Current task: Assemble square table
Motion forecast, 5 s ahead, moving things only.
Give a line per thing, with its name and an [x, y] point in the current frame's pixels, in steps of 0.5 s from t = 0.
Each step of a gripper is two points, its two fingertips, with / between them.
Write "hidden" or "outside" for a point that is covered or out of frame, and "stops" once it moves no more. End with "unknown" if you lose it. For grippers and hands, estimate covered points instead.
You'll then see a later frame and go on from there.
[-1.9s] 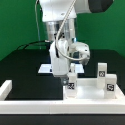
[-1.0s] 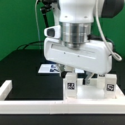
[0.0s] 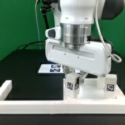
gripper: [70, 80]/[79, 83] [71, 81]/[76, 84] [74, 82]/[73, 85] [72, 80]/[78, 87] [66, 81]/[81, 86] [59, 82]/[81, 83] [65, 82]/[75, 83] [65, 82]/[71, 84] [70, 81]/[68, 84] [72, 79]/[72, 85] [67, 80]/[78, 86]

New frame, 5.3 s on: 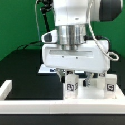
gripper: [65, 83]/[85, 86] [67, 84]/[79, 85] [70, 82]/[75, 85] [75, 82]/[73, 86] [76, 82]/[74, 87] [72, 83]/[82, 89] [65, 82]/[84, 85] [69, 83]/[78, 85] [70, 83]/[75, 86] [74, 82]/[72, 86] [73, 82]/[69, 86]

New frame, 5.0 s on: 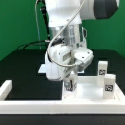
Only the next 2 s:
gripper: [73, 82]/[69, 86] [74, 81]/[68, 87] [76, 80]/[68, 88] [77, 80]/[69, 89] [89, 71]/[82, 78]

